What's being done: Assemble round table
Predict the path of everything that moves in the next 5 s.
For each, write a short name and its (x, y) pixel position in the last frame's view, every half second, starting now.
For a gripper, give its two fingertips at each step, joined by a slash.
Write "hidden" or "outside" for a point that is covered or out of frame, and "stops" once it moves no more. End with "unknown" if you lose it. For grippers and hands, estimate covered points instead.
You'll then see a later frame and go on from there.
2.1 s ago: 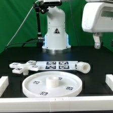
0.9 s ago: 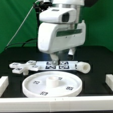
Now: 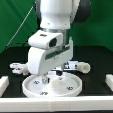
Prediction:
white round tabletop: (52, 85) (52, 85) (51, 86) (60, 86) (76, 87) (82, 87) stops
gripper: (47, 82)/(58, 76) (45, 88)/(56, 80) (48, 86)/(55, 81) (55, 86)/(62, 81) (75, 87)/(80, 82) (78, 87)/(84, 82) (76, 82)/(85, 75) (79, 63)/(91, 60) (79, 64)/(91, 61) (80, 65)/(94, 63) (78, 65)/(92, 62)

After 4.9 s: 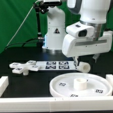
white cylindrical table leg: (82, 67) (82, 67) (82, 67) (82, 67) (82, 67) (81, 67) (81, 55) (81, 59) (79, 53) (82, 54) (84, 58)
gripper: (79, 65)/(92, 63) (74, 64)/(89, 63) (77, 62)/(92, 60) (77, 66)/(92, 63) (76, 71)/(91, 68) (79, 70)/(88, 69) (79, 59)/(88, 56) (80, 62)/(89, 59) (76, 53)/(87, 51) (78, 53)/(89, 51) (80, 53)/(91, 52)

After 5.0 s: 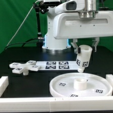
white cylindrical table leg: (84, 58) (82, 61) (82, 63) (84, 66) (82, 69) (81, 70) (79, 71) stops
gripper: (80, 53)/(91, 52) (78, 54)/(90, 53) (77, 56)/(89, 56) (79, 60)/(91, 59) (78, 63)/(89, 62) (78, 64)/(89, 63) (74, 61)/(92, 61) (69, 57)/(88, 56) (71, 60)/(90, 58) (75, 62)/(93, 58) (70, 65)/(87, 61)

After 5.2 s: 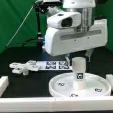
gripper: (71, 66)/(85, 62) (73, 66)/(83, 63) (72, 66)/(83, 63) (71, 65)/(84, 63) (73, 64)/(86, 64) (76, 63)/(86, 65) (74, 62)/(89, 66) (72, 64)/(92, 65) (72, 66)/(92, 63) (71, 68)/(88, 63) (76, 69)/(86, 63)

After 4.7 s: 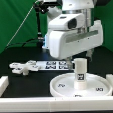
gripper: (73, 69)/(87, 63) (77, 70)/(83, 63) (83, 70)/(83, 63) (84, 69)/(82, 64) (83, 69)/(82, 64) (82, 69)/(85, 64) (76, 69)/(85, 65) (75, 68)/(88, 66) (74, 67)/(87, 67) (74, 67)/(85, 69) (77, 66)/(83, 69)

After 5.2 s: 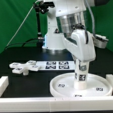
gripper: (78, 66)/(83, 70) (76, 65)/(90, 69) (74, 67)/(93, 68) (72, 69)/(93, 66) (72, 70)/(91, 65) (75, 72)/(87, 65) (79, 74)/(83, 65) (79, 74)/(81, 66) (79, 72)/(80, 67) (77, 72)/(82, 67) (74, 71)/(85, 68)

